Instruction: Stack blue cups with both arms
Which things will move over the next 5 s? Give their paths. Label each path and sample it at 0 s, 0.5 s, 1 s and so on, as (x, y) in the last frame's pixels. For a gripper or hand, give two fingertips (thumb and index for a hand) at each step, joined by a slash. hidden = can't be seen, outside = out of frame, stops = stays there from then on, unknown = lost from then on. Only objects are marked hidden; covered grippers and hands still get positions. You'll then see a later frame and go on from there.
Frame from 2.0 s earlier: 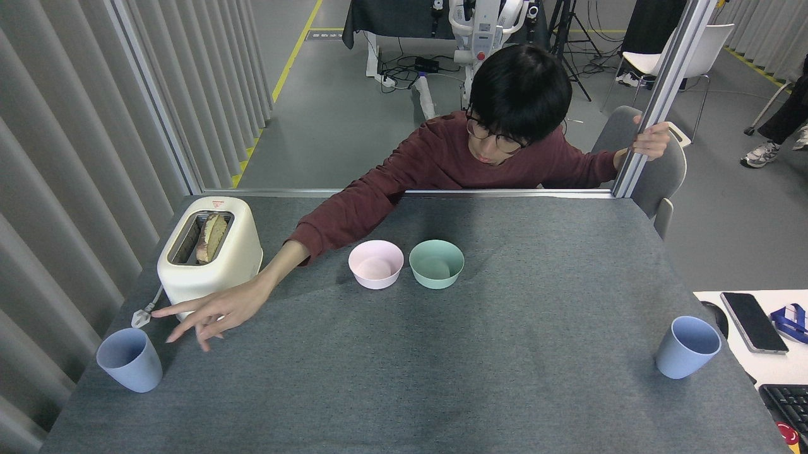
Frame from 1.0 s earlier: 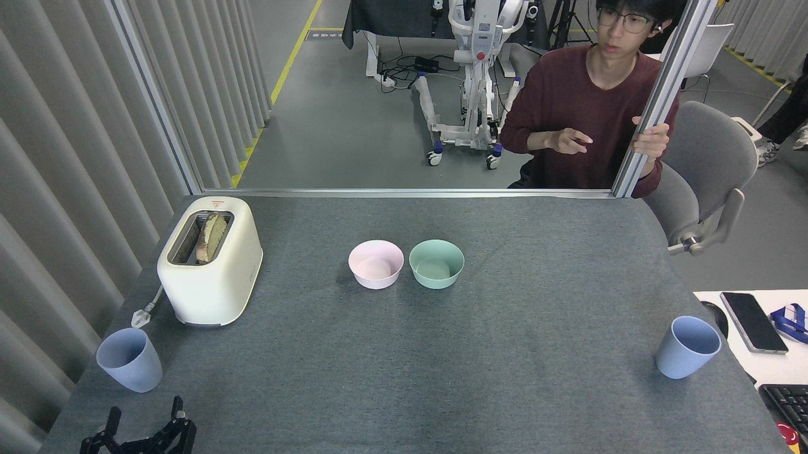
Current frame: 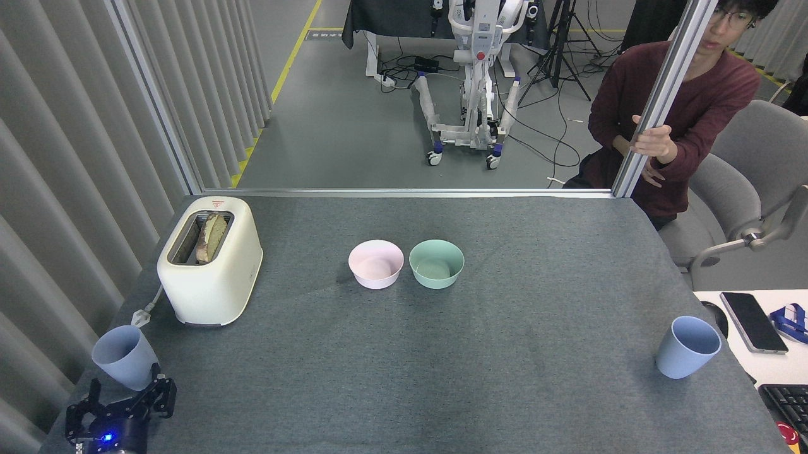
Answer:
blue cup: (126, 357) (135, 352) (195, 346) (325, 366) (404, 411) (415, 433) (414, 435) (412, 424) (407, 422) stops
hand on the left: (658, 175)/(664, 178) (664, 192)/(673, 197) (675, 199)/(687, 203) outside outside outside outside outside outside outside outside
robot's left gripper: (92, 378)/(149, 362) (109, 356)/(147, 344) (166, 343)/(204, 341) (327, 336)/(361, 355) (396, 393)/(434, 432) (403, 406)/(443, 450) (398, 412)/outside (384, 408)/(425, 449) (364, 415)/(406, 453) (244, 408)/(293, 427) (117, 429)/(173, 422)
robot's right gripper: outside outside outside outside outside outside outside outside outside outside (721, 431)/(658, 416)

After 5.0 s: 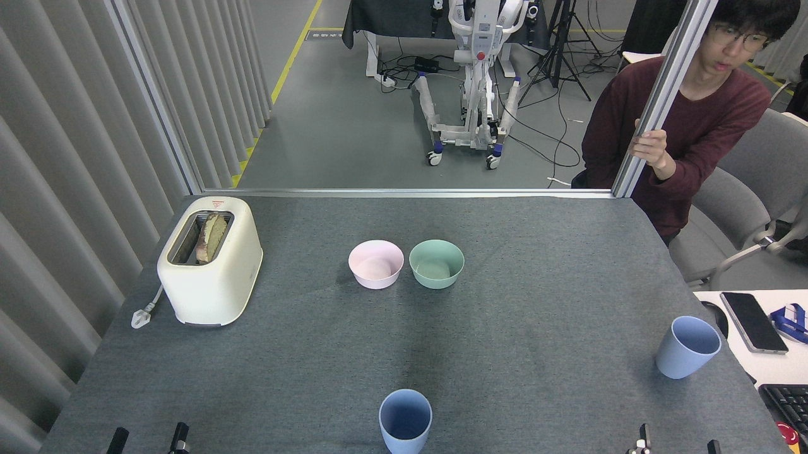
blue cup: (688, 347) (688, 347) (688, 347) (688, 347) (691, 346) (690, 346) (684, 342) (619, 345) (502, 360) (444, 385) (430, 392)
robot's right gripper: (716, 438)/(652, 423) (723, 381)/(664, 369) (730, 359)/(672, 347) (733, 352)/(676, 339) (732, 347)/(676, 334) (723, 341)/(669, 328) (701, 327)/(677, 322) (647, 320)/(635, 322) (485, 347)/(474, 358) (434, 363)/(423, 374) (420, 370)/(409, 382)

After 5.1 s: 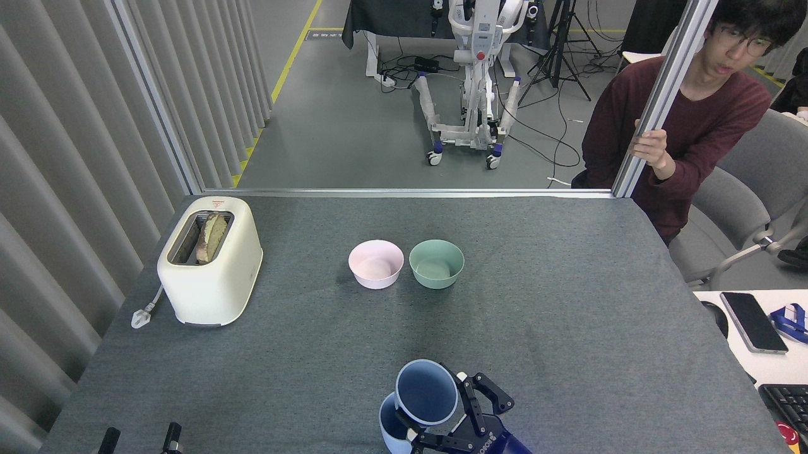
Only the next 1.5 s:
blue cup: (425, 395) (421, 401) (415, 404) (412, 405)
robot's right gripper: (421, 373)/(410, 385) (419, 377)/(405, 392) (438, 372)/(395, 416) (557, 309)/(506, 328)

